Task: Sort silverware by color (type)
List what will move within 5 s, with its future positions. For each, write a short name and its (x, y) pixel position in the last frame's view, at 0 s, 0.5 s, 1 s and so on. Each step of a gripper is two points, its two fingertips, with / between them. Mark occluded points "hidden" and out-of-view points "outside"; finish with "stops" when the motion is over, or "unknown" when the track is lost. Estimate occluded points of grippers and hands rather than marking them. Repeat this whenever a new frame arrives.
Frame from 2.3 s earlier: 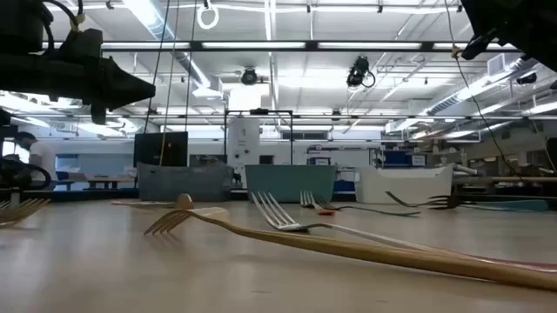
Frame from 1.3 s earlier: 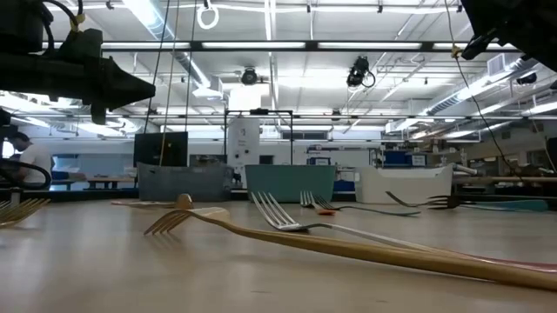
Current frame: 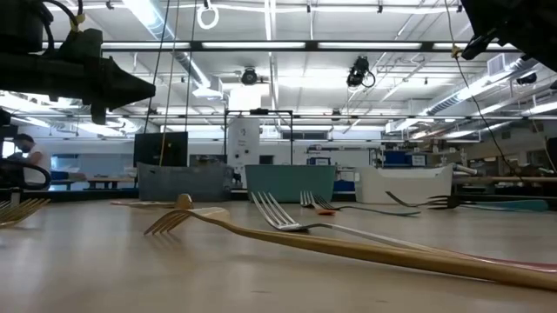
robot's left gripper: (155, 93)/(155, 90) (153, 70)/(154, 66) (153, 71)/(153, 67) (151, 74)/(151, 69) outside (152, 20)/(154, 17) (180, 56)/(182, 54) (197, 66)/(199, 64) (201, 53)/(203, 51) stops
robot's right gripper: outside outside outside outside outside (392, 74)/(395, 78) (398, 105)/(401, 108) (395, 109)/(399, 113) (417, 122)/(421, 125) (416, 122)/(421, 125) (411, 120)/(416, 122)

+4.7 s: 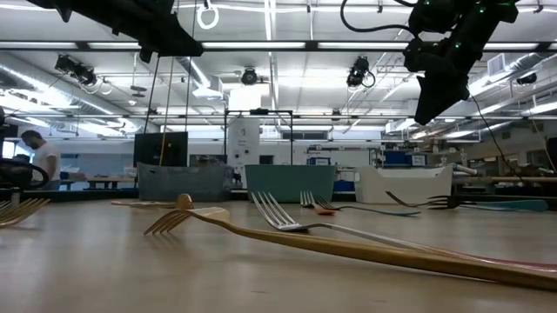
teal-handled fork: (488, 204) (488, 204) (488, 204) (488, 204) (488, 204) (488, 204) (413, 145) (375, 130) (383, 164) hidden hidden
robot's left gripper: (201, 54)/(203, 52) (202, 53)/(203, 51) (204, 43)/(206, 40) (203, 46)/(205, 43) (203, 46)/(205, 43) (202, 51)/(204, 48) (202, 52)/(204, 49) (203, 48)/(205, 46) (202, 51)/(204, 48) (207, 85)/(209, 83) (182, 122)/(181, 122)
robot's right gripper: (416, 122)/(421, 125) (409, 118)/(413, 121) (440, 147)/(442, 148) (450, 171)/(448, 173) (453, 196)/(451, 194) (451, 212)/(451, 210) (392, 146)/(392, 146) (369, 122)/(369, 122) (382, 154)/(384, 152) (383, 124)/(386, 121) (368, 110)/(372, 110)

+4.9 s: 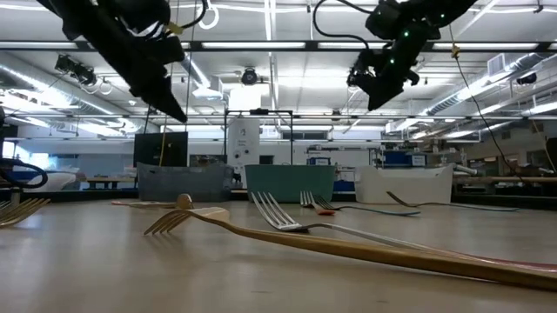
wooden-handled fork: (162, 204) (162, 204) (162, 204) (162, 204) (162, 204) (163, 204) (171, 203) (180, 203) (189, 203) stops
orange-red-handled fork: (149, 203) (149, 203) (149, 203) (149, 203) (149, 203) (150, 203) (159, 203) (172, 202) (185, 202) (191, 202) (191, 202)
robot's left gripper: (185, 120)/(185, 120) (163, 146)/(159, 146) (153, 191)/(148, 192) (159, 198)/(154, 200) (152, 198)/(146, 199) (151, 202)/(145, 204) (164, 193)/(158, 196) (173, 204)/(167, 207) (194, 174)/(191, 176) (213, 171)/(210, 173) (197, 177)/(186, 180)
robot's right gripper: (369, 110)/(373, 109) (359, 109)/(364, 109) (359, 110)/(364, 109) (361, 111)/(365, 110) (366, 114)/(370, 114) (367, 115)/(371, 114) (369, 117)/(373, 116) (369, 117)/(374, 116) (370, 118)/(375, 117) (375, 120)/(379, 119) (376, 121)/(380, 120)

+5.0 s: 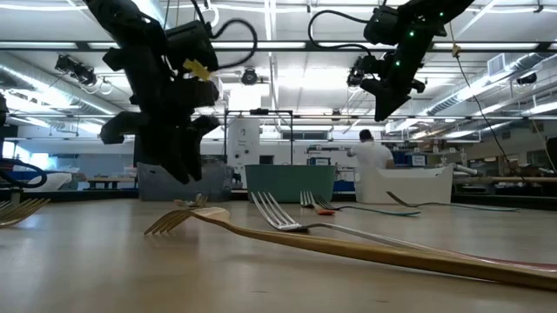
wooden-handled fork: (193, 203) (193, 203) (193, 203) (199, 178) (199, 159) (197, 142) (192, 151) (186, 165) hidden hidden hidden
robot's left gripper: (197, 177)/(186, 180) (204, 179)/(190, 183) (209, 206)/(199, 210) (215, 188)/(215, 188) (246, 119)/(246, 119) (217, 131)/(217, 131) (206, 156)/(206, 156) (212, 169)/(212, 169) (211, 165)/(213, 165) (222, 123)/(225, 123) (226, 113)/(229, 111)
robot's right gripper: (376, 121)/(380, 120) (378, 122)/(383, 122) (379, 123)/(384, 122) (381, 123)/(385, 123) (364, 117)/(369, 118) (369, 119)/(373, 120) (378, 124)/(382, 124) (385, 128)/(390, 129) (390, 131)/(395, 132) (404, 133)/(409, 135) (425, 132)/(429, 134)

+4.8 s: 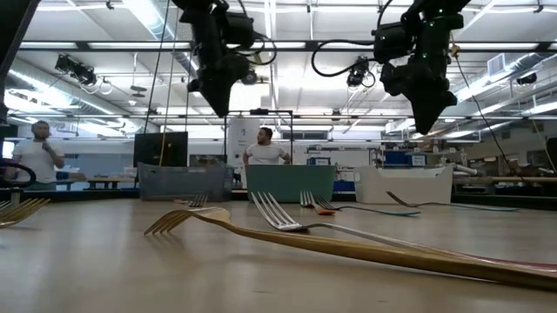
robot's left gripper: (221, 115)/(225, 114) (214, 123)/(216, 121) (168, 125)/(169, 123) (192, 110)/(193, 106) (201, 105)/(202, 101) (209, 101)/(211, 96) (208, 101)/(212, 95) (207, 94)/(210, 88) stops
robot's right gripper: (419, 132)/(423, 134) (455, 144)/(462, 146) (394, 116)/(403, 124) (502, 140)/(516, 143) outside outside outside outside outside outside outside

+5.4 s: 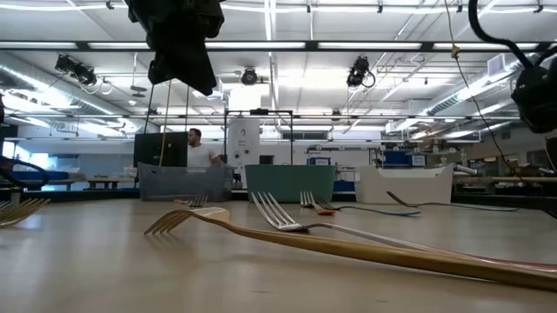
teal-handled fork: (554, 216) (554, 215) (549, 212) (517, 194) (454, 152) (396, 119) (385, 135) (398, 151) (403, 154) hidden hidden
robot's left gripper: (209, 93)/(213, 86) (210, 93)/(213, 87) (211, 93)/(214, 87) (214, 93)/(218, 87) (230, 89)/(233, 85) (240, 89)/(244, 87) (213, 101)/(218, 101) (207, 101)/(212, 101) (207, 103)/(212, 102) (200, 116)/(206, 115) (209, 139)/(209, 139)
robot's right gripper: outside outside outside (540, 182)/(540, 182) (423, 131)/(423, 132) (397, 112)/(397, 112) (372, 127)/(372, 127) (395, 153)/(395, 153) (399, 156)/(400, 155) (369, 134)/(372, 134) (343, 116)/(347, 118)

